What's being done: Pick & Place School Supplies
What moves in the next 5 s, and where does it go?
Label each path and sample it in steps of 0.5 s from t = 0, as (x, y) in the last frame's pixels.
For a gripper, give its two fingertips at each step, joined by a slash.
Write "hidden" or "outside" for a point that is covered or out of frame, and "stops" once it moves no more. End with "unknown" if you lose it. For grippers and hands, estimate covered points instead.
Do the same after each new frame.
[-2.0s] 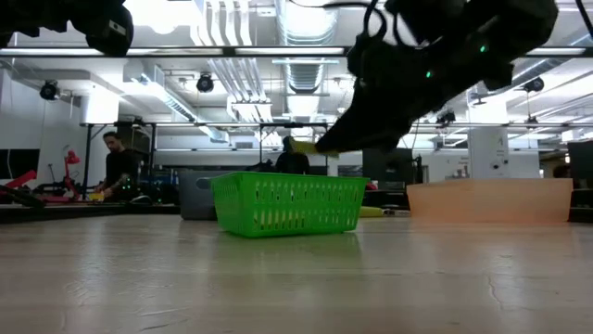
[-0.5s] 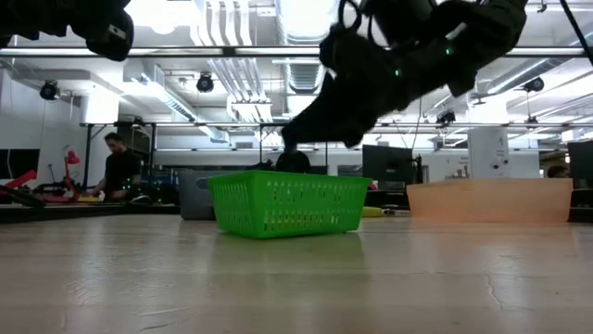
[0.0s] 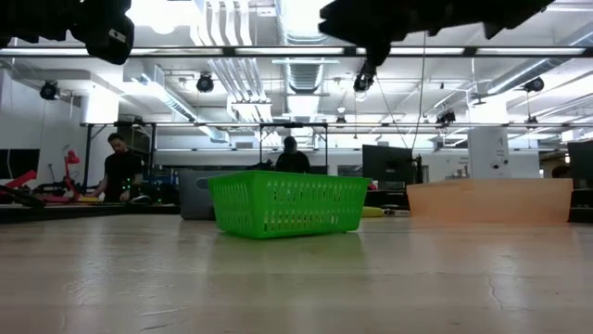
robot's right gripper: (319, 14)/(318, 27) outside/(394, 10) (469, 16)/(468, 39) outside outside outside outside outside outside outside outside

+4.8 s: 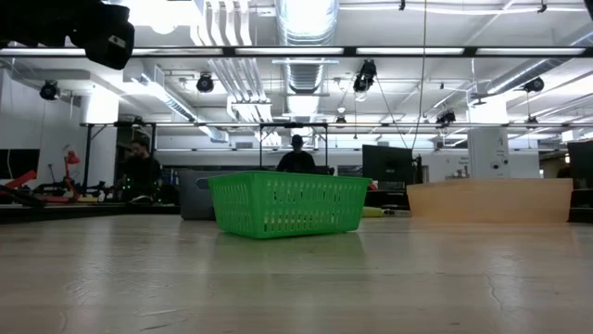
yellow-handled hole punch: hidden (584, 35) (509, 74) (449, 113) (453, 149) (455, 171) hidden hidden hidden hidden hidden
robot's right gripper: outside outside (499, 86)/(505, 87) (454, 119)/(459, 120) (464, 154)/(469, 155) (464, 187)/(469, 187) (464, 202)/(469, 202) (461, 202)/(471, 202) (451, 184)/(466, 186) (389, 130)/(400, 137) (362, 160)/(369, 166)

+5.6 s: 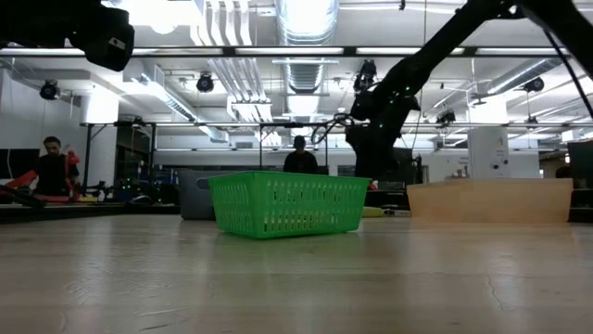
yellow-handled hole punch: (378, 212) (378, 212) (378, 212) (379, 210) (378, 206) (369, 208) (360, 211) (354, 212) stops
robot's right gripper: (353, 181)/(360, 186) (359, 207)/(364, 211) (359, 207)/(364, 211) (366, 209)/(367, 210) (360, 201)/(361, 202) (354, 170)/(355, 170) (339, 171)/(340, 173) (336, 173)/(341, 177) (323, 166)/(330, 173) (329, 181)/(338, 189) (335, 194)/(344, 202)

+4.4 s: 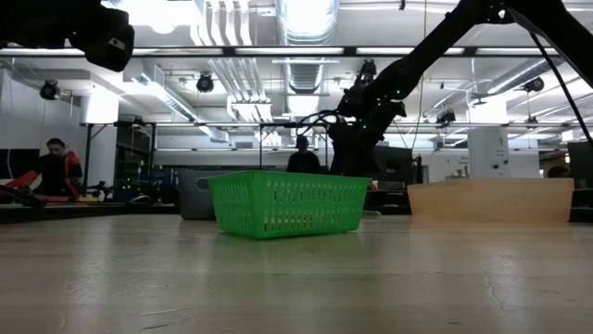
yellow-handled hole punch: (354, 212) (354, 212) (354, 212) (354, 212) (354, 212) (354, 212) (354, 212) (355, 212) (356, 212) (356, 199) (361, 183)
robot's right gripper: (327, 176)/(337, 185) (334, 193)/(343, 200) (340, 203)/(349, 210) (341, 204)/(351, 211) (354, 211)/(364, 219) (356, 209)/(368, 219) (364, 213)/(373, 220) (373, 219)/(377, 221) (374, 219)/(376, 220) (368, 204)/(370, 206) (365, 179)/(367, 181)

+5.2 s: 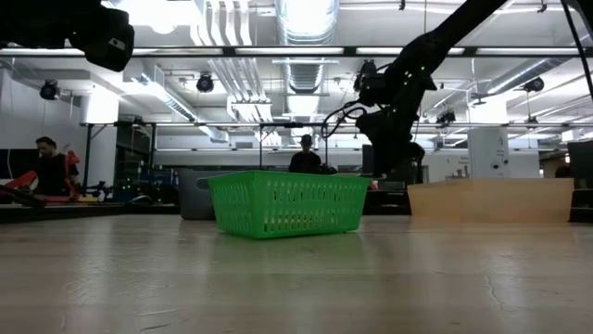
yellow-handled hole punch: (365, 176) (385, 158) (409, 166) (433, 174) (452, 181) hidden hidden hidden hidden hidden hidden
robot's right gripper: (374, 175)/(377, 177) (399, 153)/(403, 154) (444, 143)/(448, 142) (443, 158)/(448, 159) (460, 184)/(466, 184) (457, 202)/(464, 202) (455, 202)/(468, 203) (453, 197)/(470, 197) (430, 157)/(446, 161) (384, 83)/(390, 93) (359, 1)/(357, 19)

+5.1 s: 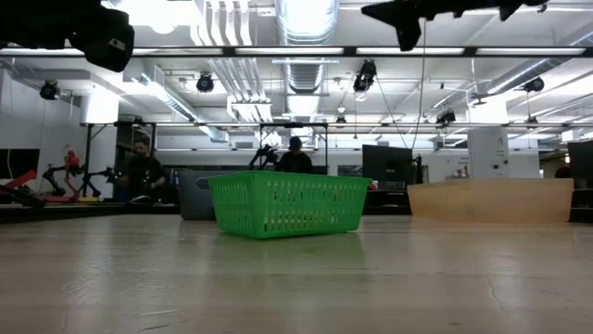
robot's left gripper: (124, 19)/(96, 3) (124, 19)/(96, 3) (124, 19)/(96, 3) (124, 19)/(96, 3) (124, 19)/(96, 3) (124, 19)/(96, 3) (124, 18)/(96, 4) (136, 46)/(117, 34) (119, 55)/(98, 41) (114, 69)/(93, 57) (115, 78)/(94, 70)
robot's right gripper: outside/(361, 11) outside outside (455, 3)/(450, 24) (457, 46)/(453, 66) (466, 43)/(460, 61) (462, 61)/(459, 79) (462, 63)/(458, 81) (461, 63)/(458, 82) (460, 78)/(458, 96) (459, 80)/(458, 98)

